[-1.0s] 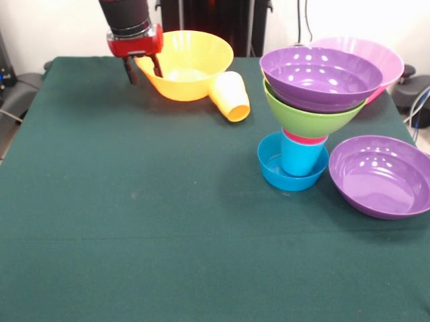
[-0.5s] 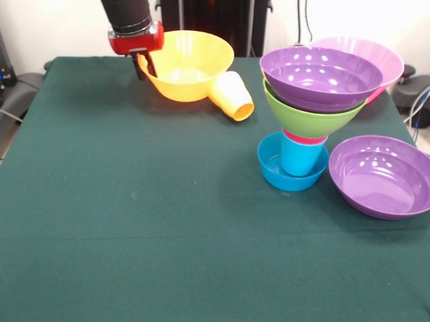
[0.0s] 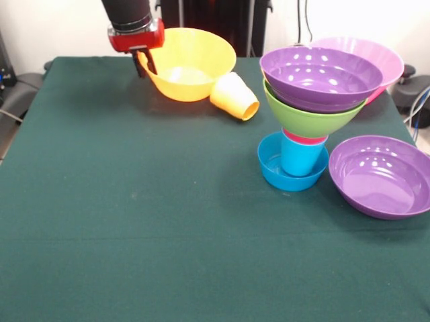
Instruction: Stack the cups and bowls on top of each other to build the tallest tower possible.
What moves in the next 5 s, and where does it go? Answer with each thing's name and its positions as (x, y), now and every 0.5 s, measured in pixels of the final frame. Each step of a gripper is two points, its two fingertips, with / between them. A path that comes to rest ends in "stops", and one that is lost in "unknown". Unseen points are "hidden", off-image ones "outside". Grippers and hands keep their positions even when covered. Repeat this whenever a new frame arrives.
yellow bowl: (187, 63) (179, 60) (172, 42) (171, 25) (171, 13) (176, 3) (182, 0) (185, 0) hidden hidden hidden
yellow cup: (234, 96) (234, 101) (220, 116) (210, 130) (208, 141) (208, 143) (208, 141) (208, 139) (208, 136) (209, 133) (210, 131)
gripper: (160, 69)/(158, 69) (149, 53)/(149, 53) (140, 30)/(140, 30) (135, 7)/(135, 7) outside outside outside outside outside outside outside

